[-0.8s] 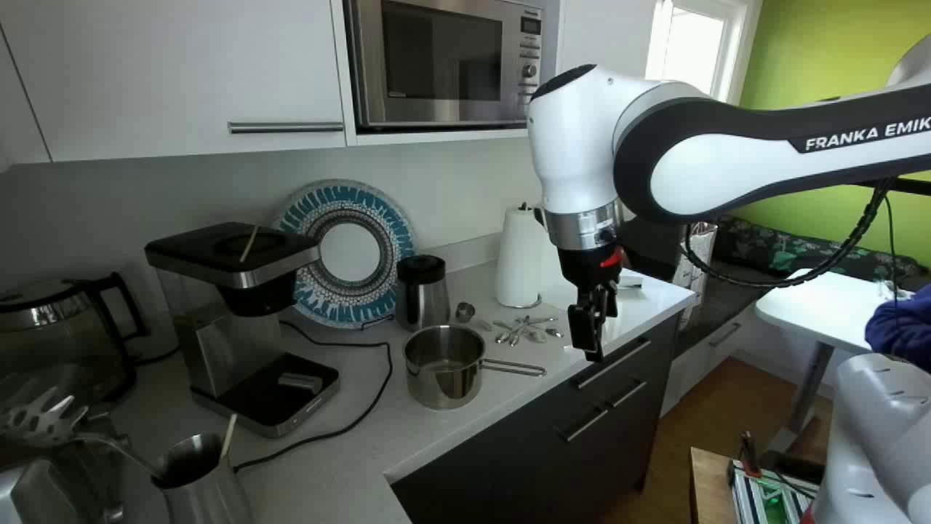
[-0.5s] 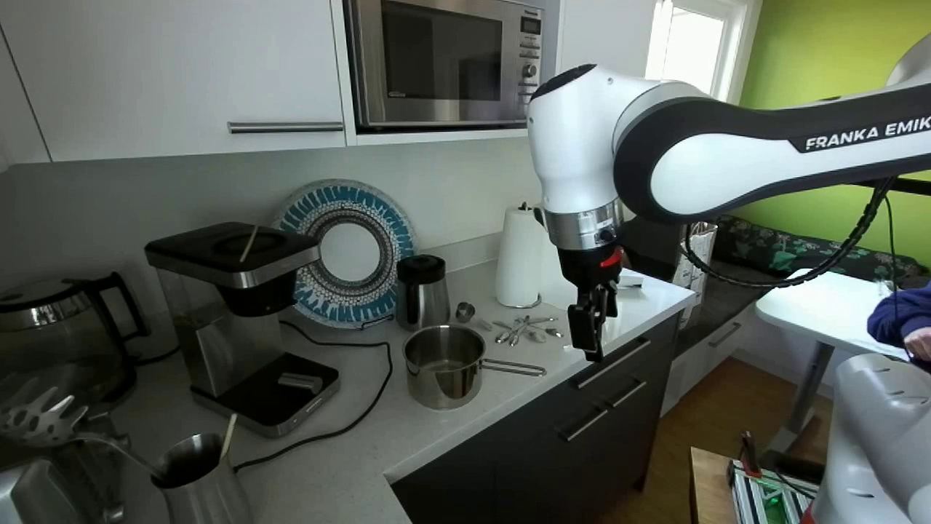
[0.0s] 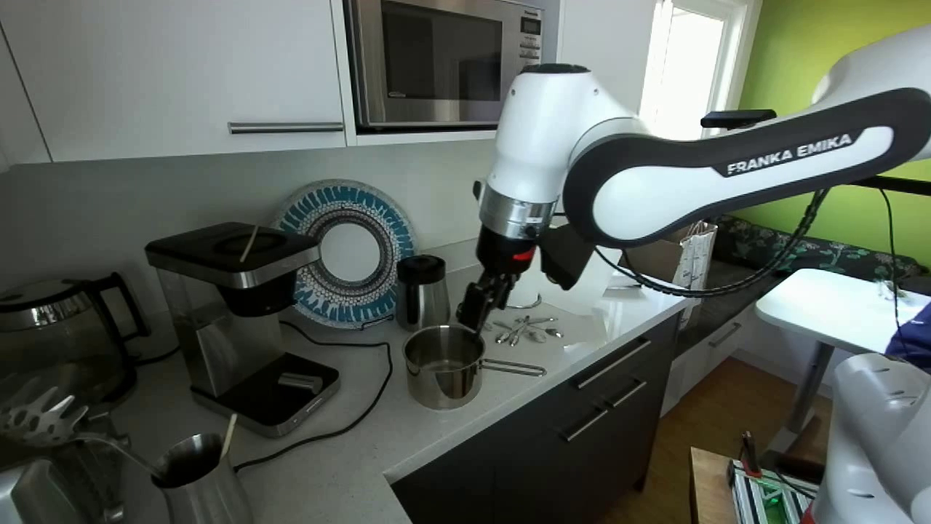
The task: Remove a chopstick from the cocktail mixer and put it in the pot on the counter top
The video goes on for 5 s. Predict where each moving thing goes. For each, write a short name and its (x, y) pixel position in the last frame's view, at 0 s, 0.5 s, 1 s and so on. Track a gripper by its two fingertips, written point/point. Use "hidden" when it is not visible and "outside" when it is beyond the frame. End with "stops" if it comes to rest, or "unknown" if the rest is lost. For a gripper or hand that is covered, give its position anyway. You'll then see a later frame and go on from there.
wooden chopstick: (220, 472) (220, 472) (220, 472) (220, 472) (220, 472) (220, 472) (220, 472) (219, 465) (218, 431) (220, 397) (270, 374)
gripper: (500, 306)/(475, 338) (353, 330)/(316, 367) (315, 366)/(287, 411) (311, 386)/(291, 431) (286, 394)/(274, 433) (253, 397)/(249, 424) (236, 420)/(234, 442) (232, 432)/(232, 436) (229, 401)/(228, 404) (230, 326)/(230, 329) (225, 235)/(225, 237)

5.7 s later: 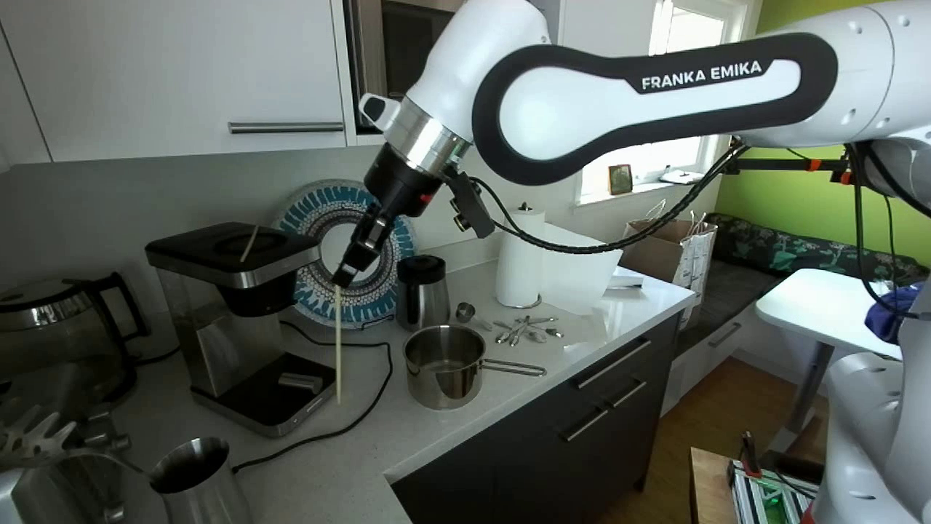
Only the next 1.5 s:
wooden chopstick: (337, 342) (403, 319) (463, 301) (464, 325)
gripper: (343, 279)/(341, 282) (400, 266)/(399, 269) (451, 259)/(450, 262) (448, 291)/(447, 294)

